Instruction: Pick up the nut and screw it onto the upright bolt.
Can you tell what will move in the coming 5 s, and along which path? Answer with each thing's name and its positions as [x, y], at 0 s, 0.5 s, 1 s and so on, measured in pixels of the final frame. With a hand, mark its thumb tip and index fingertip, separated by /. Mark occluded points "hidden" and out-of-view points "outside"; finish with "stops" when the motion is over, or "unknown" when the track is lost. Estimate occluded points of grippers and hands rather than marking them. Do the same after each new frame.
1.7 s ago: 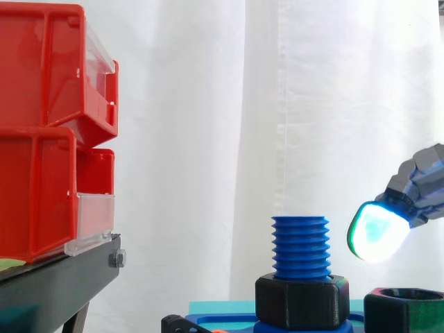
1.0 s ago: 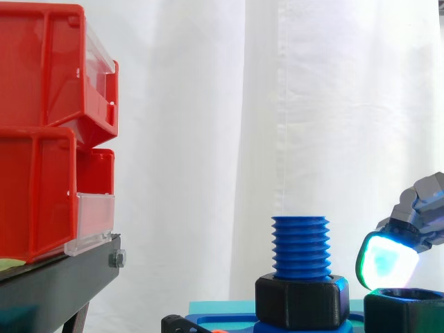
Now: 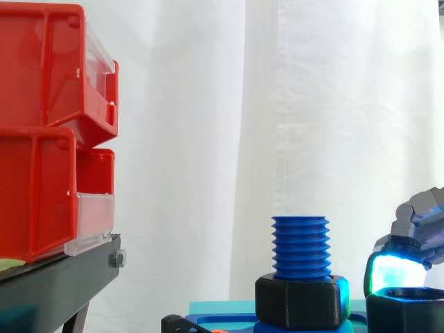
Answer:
black hex nut: [411, 313] [424, 303] [436, 293] [436, 223] [391, 125] [321, 124] [297, 169] [306, 198] [305, 195] [302, 185] [303, 185]
five-fingered robot hand: [443, 298]/[395, 308] [443, 292]/[407, 307] [443, 286]/[419, 306] [443, 210]/[419, 247] [412, 102]/[370, 159] [350, 100]/[298, 156] [330, 151]/[276, 198] [342, 185]/[286, 228] [341, 181]/[285, 226] [337, 168]/[282, 216] [338, 165]/[282, 215]

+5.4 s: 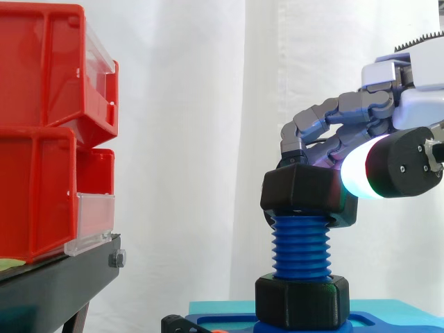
black hex nut: [309, 196] [308, 196] [303, 189] [303, 193] [304, 199] [303, 197] [302, 194] [301, 191] [300, 196] [300, 202] [300, 202]
five-fingered robot hand: [344, 177]/[288, 225] [343, 180]/[288, 223] [339, 176]/[283, 216] [341, 182]/[284, 216] [344, 192]/[285, 219] [343, 190]/[284, 217] [341, 186]/[282, 214] [339, 181]/[280, 211] [333, 185]/[280, 224] [328, 190]/[281, 236] [330, 190]/[279, 225]

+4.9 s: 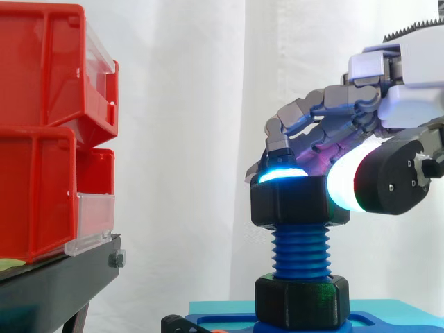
black hex nut: [300, 202] [300, 202] [300, 202] [300, 202] [299, 201] [299, 200] [299, 200] [300, 200] [309, 209] [305, 209] [304, 208]
five-fingered robot hand: [330, 190]/[279, 225] [331, 190]/[279, 225] [332, 190]/[280, 225] [333, 190]/[275, 226] [329, 174]/[256, 223] [315, 125]/[240, 210] [292, 46]/[222, 185] [277, 87]/[219, 234] [290, 101]/[231, 247] [291, 104]/[229, 242] [293, 123]/[241, 245]

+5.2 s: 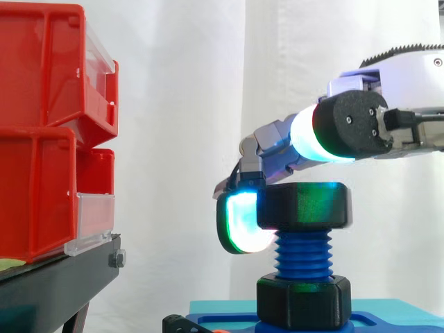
black hex nut: [304, 207] [303, 210] [302, 213] [304, 215] [306, 217] [309, 219] [306, 223] stops
five-fingered robot hand: [293, 135]/[250, 249] [290, 126]/[248, 234] [286, 117]/[246, 218] [296, 115]/[243, 219] [311, 114]/[240, 223] [325, 114]/[237, 228] [326, 126]/[262, 233] [326, 131]/[291, 231] [324, 124]/[295, 225] [323, 111]/[270, 224] [322, 99]/[244, 223]

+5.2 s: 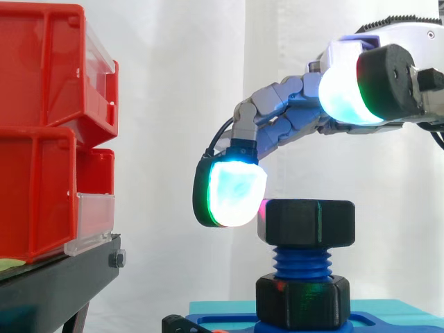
five-fingered robot hand: [322, 94]/[234, 223] [326, 113]/[250, 227] [330, 127]/[283, 226] [327, 117]/[298, 211] [322, 98]/[298, 196] [318, 112]/[236, 210] [315, 119]/[209, 213] [317, 128]/[221, 226] [320, 137]/[244, 234] [320, 146]/[264, 238] [323, 152]/[284, 243]

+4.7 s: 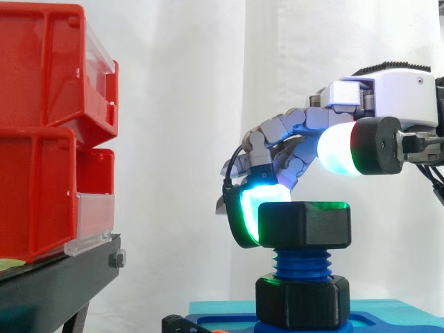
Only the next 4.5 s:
five-fingered robot hand: [321, 151]/[273, 241] [325, 153]/[291, 244] [322, 128]/[297, 210] [314, 106]/[236, 194] [309, 89]/[196, 191] [317, 91]/[196, 210] [336, 130]/[215, 247] [337, 140]/[229, 249] [344, 166]/[250, 250] [343, 165]/[273, 254]

